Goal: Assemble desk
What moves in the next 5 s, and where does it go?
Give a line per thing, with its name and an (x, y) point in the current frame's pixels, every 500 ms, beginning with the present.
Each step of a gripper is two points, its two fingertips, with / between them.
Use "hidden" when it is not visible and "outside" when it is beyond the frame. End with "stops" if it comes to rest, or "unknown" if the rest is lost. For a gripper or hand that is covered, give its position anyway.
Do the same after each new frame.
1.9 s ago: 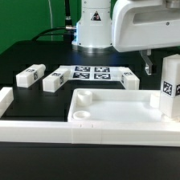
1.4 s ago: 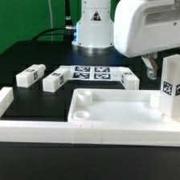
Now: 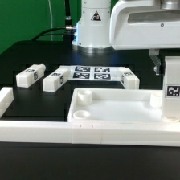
gripper: (164, 73)/outside (163, 72)/outside (164, 71)/(178, 76) (166, 71)/(177, 76) (156, 69)/outside (154, 72)/outside (155, 74)/outside (155, 77)/outside (164, 77)/outside (164, 77)/outside (163, 76)/outside

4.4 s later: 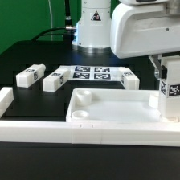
gripper: (164, 77)/outside (163, 76)/outside (163, 75)/(178, 78) (167, 74)/(178, 79) (168, 74)/(178, 79) (159, 71)/outside (155, 74)/outside (157, 75)/outside (158, 78)/outside (165, 78)/outside (167, 77)/outside

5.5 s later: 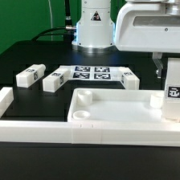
gripper: (166, 77)/outside (166, 76)/outside (170, 75)/outside (164, 74)/outside (158, 75)/outside (160, 76)/outside (160, 77)/outside (158, 79)/outside (169, 78)/outside (168, 77)/outside (167, 77)/outside

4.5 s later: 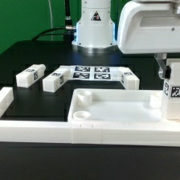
white square tabletop: (125, 108) (125, 108) (125, 108) (125, 108) (125, 108) (125, 108) (125, 108) (125, 108) (124, 108) (122, 108) (123, 108)
gripper: (168, 77)/outside (167, 77)/outside (165, 76)/outside (167, 76)/(178, 81) (162, 73)/outside (156, 75)/outside (152, 77)/outside (154, 81)/outside (157, 81)/outside (166, 80)/outside (165, 79)/outside

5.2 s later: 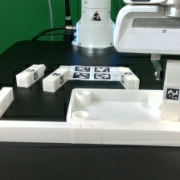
gripper: (165, 78)/outside (166, 78)/outside (169, 78)/outside (163, 75)/outside (159, 76)/outside (158, 78)/outside (161, 81)/outside (162, 82)/outside (171, 81)/outside (169, 81)/outside (167, 80)/outside

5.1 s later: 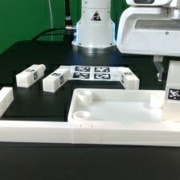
gripper: (167, 80)/outside (166, 79)/outside (168, 78)/outside (162, 77)/outside (156, 77)/outside (156, 77)/outside (157, 81)/outside (158, 83)/outside (166, 82)/outside (165, 81)/outside (164, 80)/outside

